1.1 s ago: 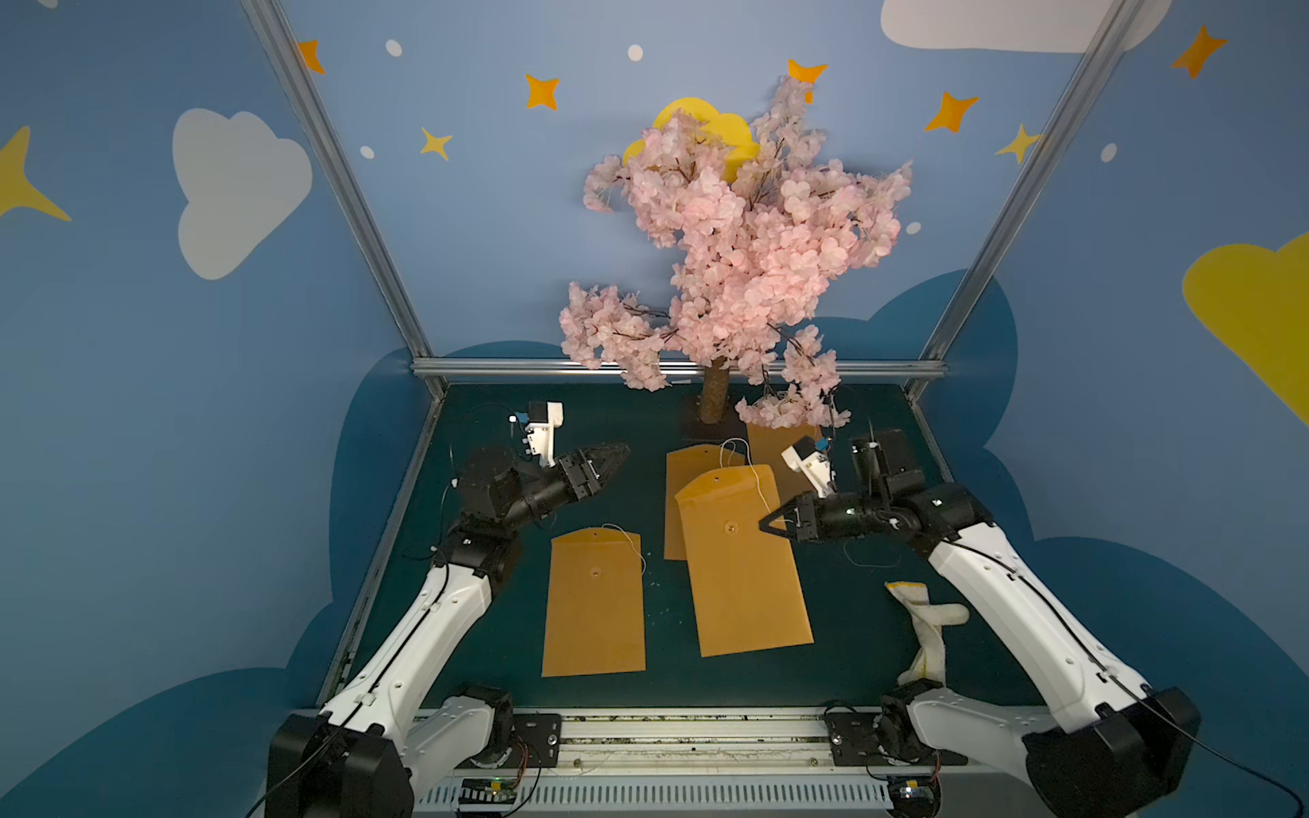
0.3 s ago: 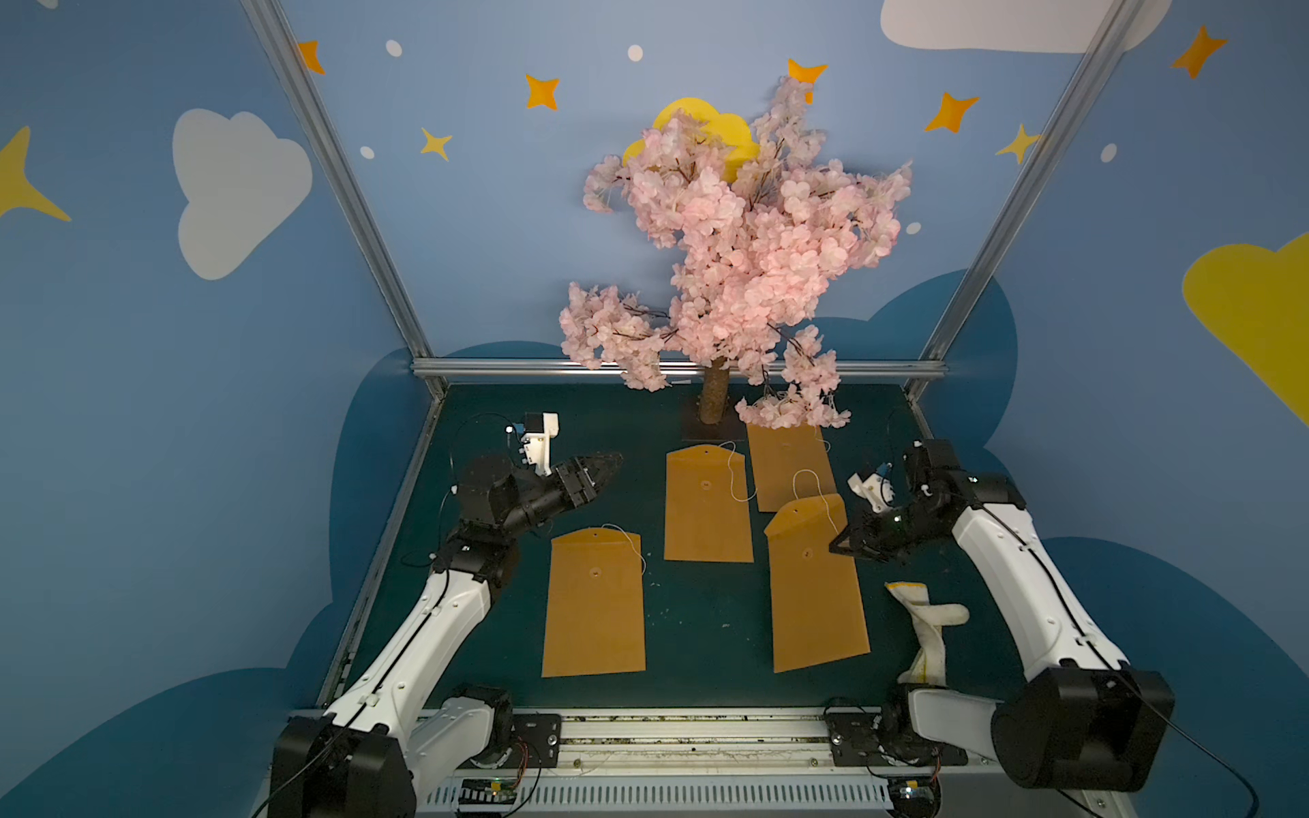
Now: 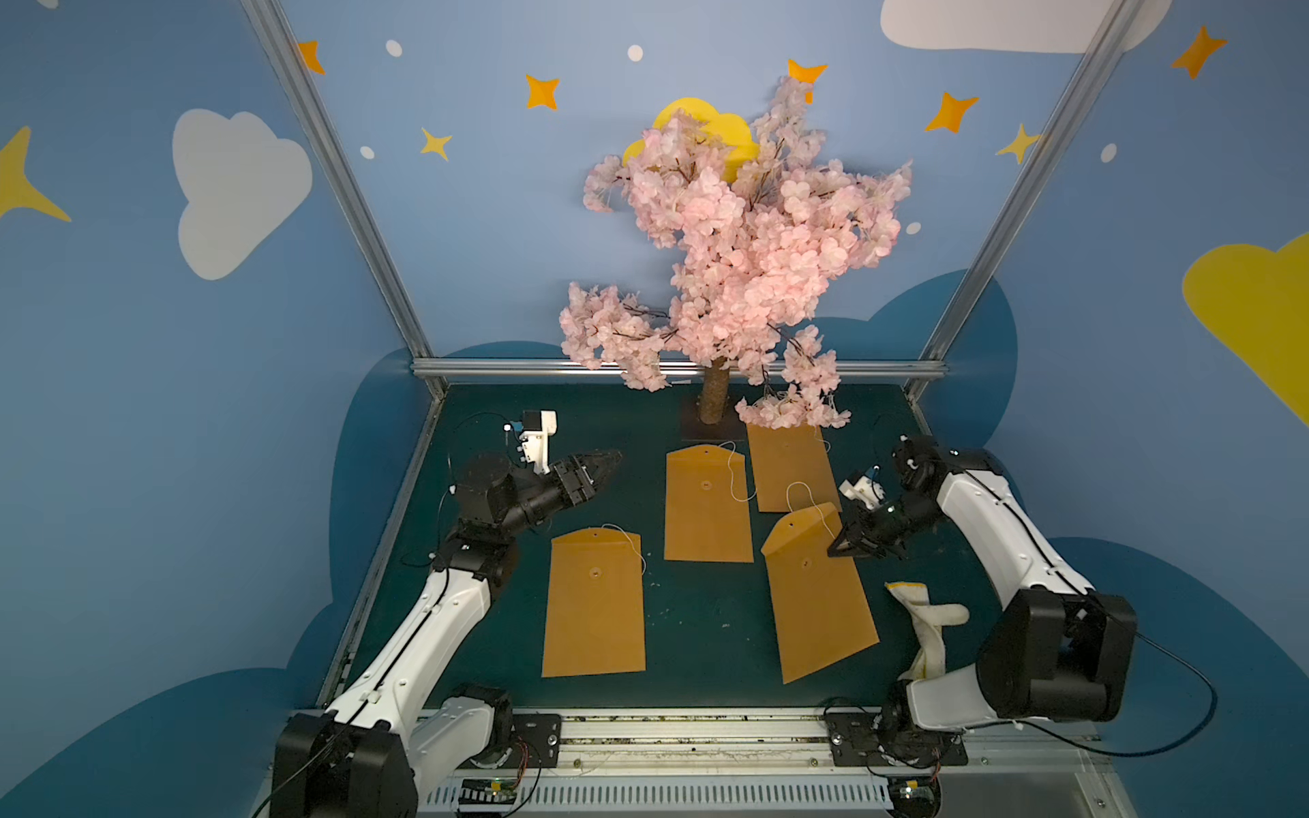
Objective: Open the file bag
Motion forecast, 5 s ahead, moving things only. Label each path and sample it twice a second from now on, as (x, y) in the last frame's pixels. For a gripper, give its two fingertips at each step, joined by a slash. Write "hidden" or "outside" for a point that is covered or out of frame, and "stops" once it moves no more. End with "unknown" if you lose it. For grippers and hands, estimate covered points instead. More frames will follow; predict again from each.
robot's left gripper: (605, 461)/(620, 455) (602, 460)/(617, 455) (600, 462)/(614, 456) (598, 462)/(613, 456) (597, 462)/(612, 456) (597, 462)/(612, 456) (597, 462)/(612, 456) (597, 462)/(611, 456) (582, 474)/(604, 464) (514, 498)/(559, 478) (480, 511)/(533, 503)
robot's right gripper: (830, 554)/(830, 554) (833, 552)/(833, 552) (826, 541)/(827, 541) (822, 541)/(822, 542) (821, 545)/(824, 546) (823, 551)/(832, 555) (831, 554)/(845, 559) (846, 545)/(862, 550) (834, 530)/(853, 536) (824, 523)/(862, 533) (844, 531)/(888, 539)

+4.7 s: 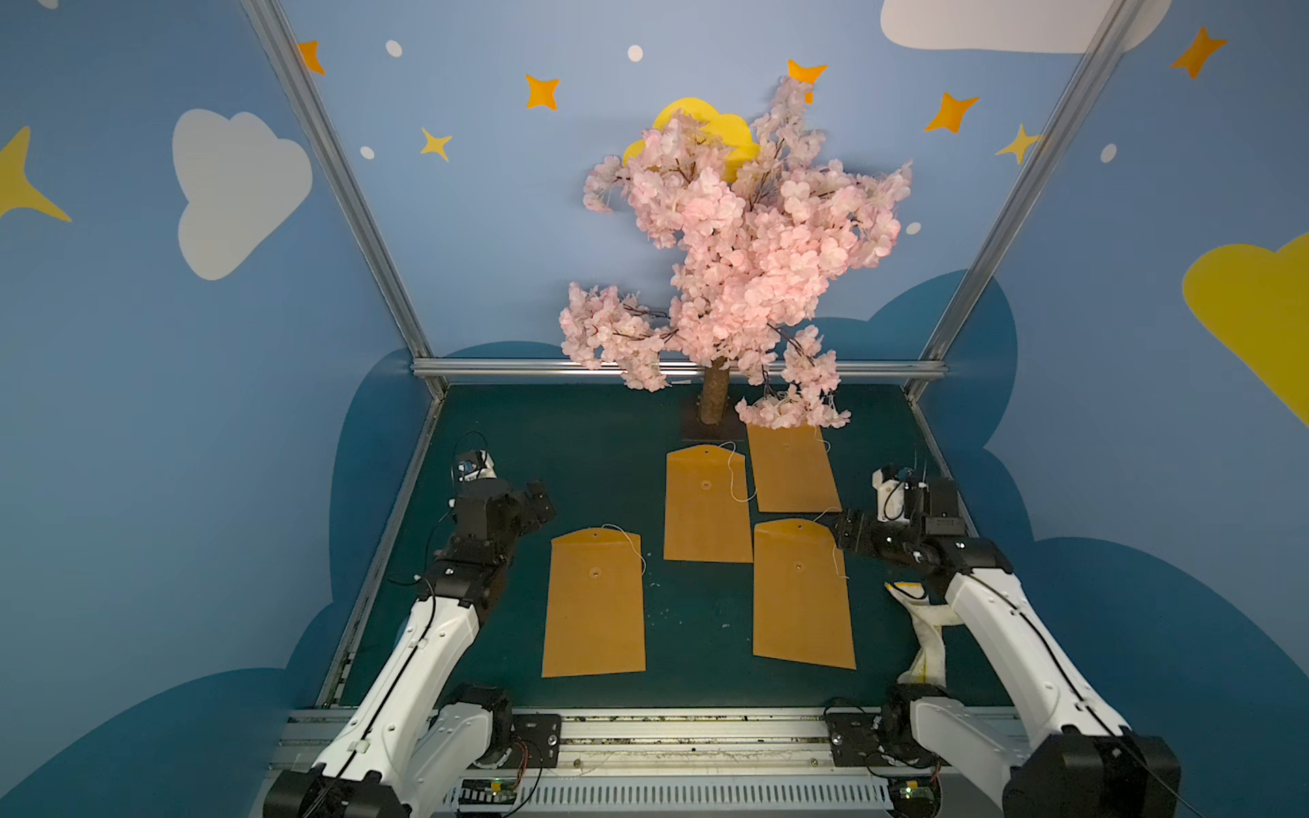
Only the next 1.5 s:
robot's right gripper: (833, 525)/(873, 534) (849, 523)/(895, 530) (851, 511)/(897, 517) (834, 502)/(877, 503)

